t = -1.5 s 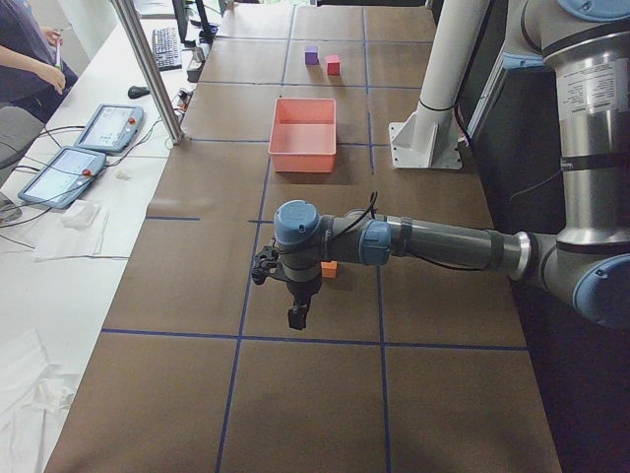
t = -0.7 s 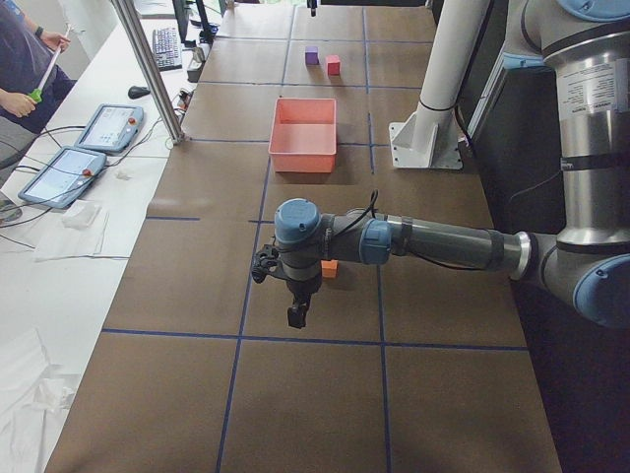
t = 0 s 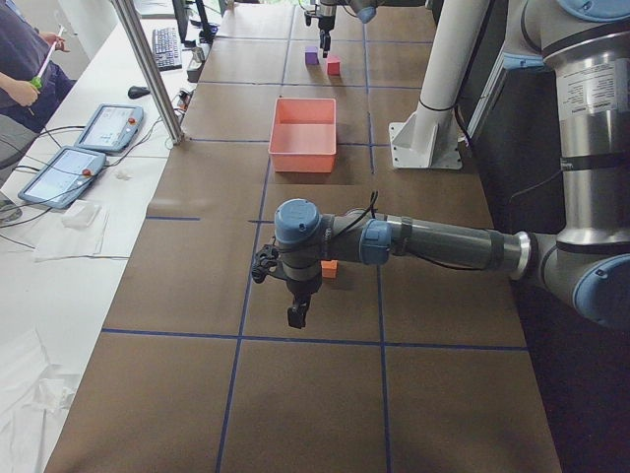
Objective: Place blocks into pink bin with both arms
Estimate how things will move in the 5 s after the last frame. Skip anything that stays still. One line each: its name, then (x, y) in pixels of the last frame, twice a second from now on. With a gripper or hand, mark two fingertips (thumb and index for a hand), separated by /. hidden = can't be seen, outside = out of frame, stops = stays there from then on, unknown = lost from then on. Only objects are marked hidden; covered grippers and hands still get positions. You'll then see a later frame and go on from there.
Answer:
red block: (333, 65) (333, 65) (333, 65) (319, 61) (310, 65) (308, 89) (307, 113) (307, 118) (308, 122) stops
yellow block: hidden hidden hidden hidden (294, 255) (294, 255) (294, 255) (294, 255) (294, 255) (292, 252) (284, 238)
robot's left gripper: (302, 324)/(313, 292) (302, 324)/(313, 293) (301, 323)/(313, 291) (293, 306)/(307, 276) (270, 281)/(288, 255) (264, 270)/(283, 245) (270, 260)/(291, 239) (274, 264)/(293, 245) (285, 263)/(302, 243) (293, 265)/(307, 248) (287, 247)/(298, 235)
robot's right gripper: (326, 57)/(324, 48) (336, 67)/(333, 58) (337, 68)/(334, 62) (326, 62)/(325, 56) (311, 68)/(312, 61) (307, 95)/(310, 87) (308, 105)/(312, 93) (303, 84)/(306, 72) (303, 79)/(305, 67) (304, 79)/(306, 67) (301, 75)/(303, 63)

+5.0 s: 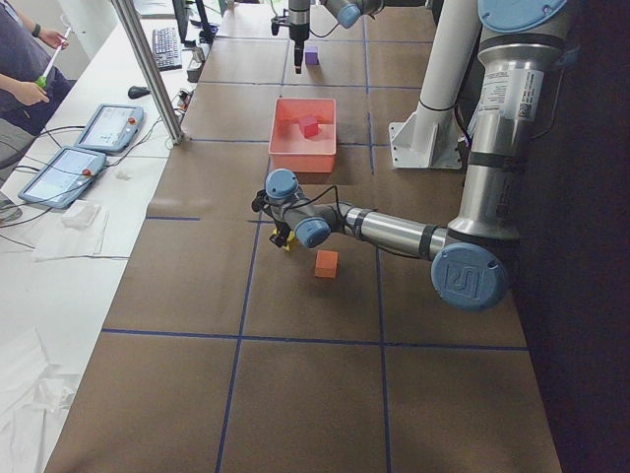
purple block: (311, 55) hidden hidden hidden hidden hidden hidden (304, 52) (301, 54) (297, 58) (292, 61)
yellow block: (283, 236) (293, 204) (302, 172) (312, 140) (315, 138) (317, 138) (319, 137) (319, 137) hidden hidden hidden
hand on the left: (43, 91)/(48, 100) (43, 94)/(48, 102) (42, 97)/(47, 105) (41, 99)/(46, 108) (42, 101)/(46, 109) (42, 102)/(46, 111) (43, 103)/(46, 112) (43, 103)/(47, 112) (43, 101)/(48, 110) (43, 97)/(48, 105) (42, 93)/(49, 101)
robot's left gripper: (286, 244)/(296, 232) (275, 193)/(282, 181) (287, 141)/(290, 129) (306, 127)/(309, 109) (308, 127)/(311, 109) (308, 127)/(311, 109) (308, 128)/(311, 109) (309, 129)/(312, 110) (306, 140)/(315, 123) (286, 176)/(303, 161) (282, 227)/(301, 209)
robot's right gripper: (300, 74)/(302, 62) (297, 59)/(296, 48) (298, 38)/(293, 28) (312, 37)/(307, 27) (316, 41)/(314, 31) (316, 53)/(315, 42) (319, 59)/(318, 49) (314, 60)/(313, 53) (305, 57)/(304, 50) (297, 61)/(298, 54) (299, 83)/(302, 76)

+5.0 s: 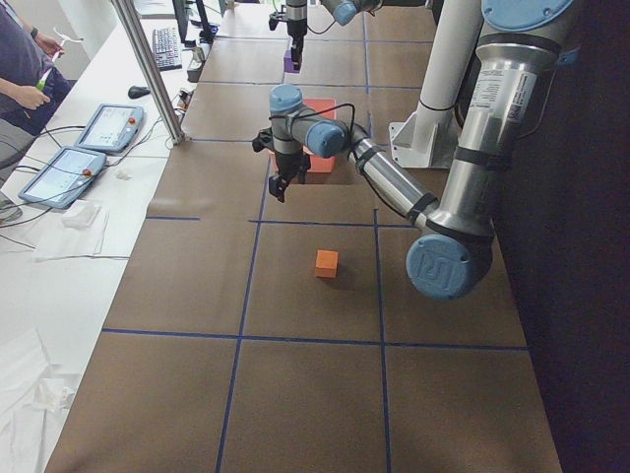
purple block: (291, 61) (294, 93) (296, 125) (297, 136) stops
orange block: (326, 263) (326, 263) (326, 263) (326, 263) (326, 263) (326, 263) (317, 242) (309, 219) (299, 149) (310, 147) (315, 151)
green-handled reacher stick: (53, 63) (40, 58) (26, 53) hidden hidden hidden hidden (61, 32) (53, 39) (43, 25) hidden
hand on the left: (42, 93)/(49, 101) (40, 95)/(46, 104) (37, 98)/(43, 107) (39, 90)/(45, 99) (43, 76)/(48, 85) (47, 63)/(52, 71) (49, 64)/(54, 72) stops
hand on the right: (60, 47)/(61, 55) outside outside outside outside outside outside outside outside (33, 10)/(37, 17) outside
robot's left gripper: (282, 232)/(301, 213) (292, 264)/(309, 242) (300, 274)/(308, 248) (320, 275)/(323, 248) (328, 276)/(330, 250) (331, 273)/(332, 249) (329, 272)/(330, 253) (313, 236)/(315, 221) (302, 159)/(303, 147) (310, 128)/(309, 112) (303, 138)/(308, 121)
robot's right gripper: (299, 86)/(303, 79) (300, 118)/(305, 109) (296, 119)/(302, 106) (293, 102)/(297, 90) (293, 98)/(297, 85) (295, 96)/(299, 84) (295, 96)/(299, 84) (293, 89)/(297, 77) (288, 70)/(289, 59) (286, 53)/(285, 42) (286, 42)/(284, 31)

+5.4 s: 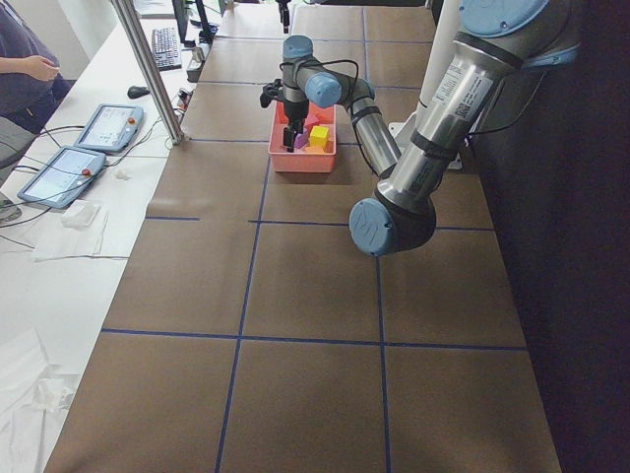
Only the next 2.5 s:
hand on the left: (53, 63)/(58, 71) (43, 94)/(47, 102) (36, 115)/(40, 123) stops
robot's left gripper: (281, 162)/(292, 145) (239, 228)/(257, 206) (243, 316)/(259, 284) (265, 350)/(278, 315) (268, 360)/(282, 325) (267, 363)/(282, 328)
robot's right gripper: (290, 26)/(287, 17) (305, 2)/outside outside stops

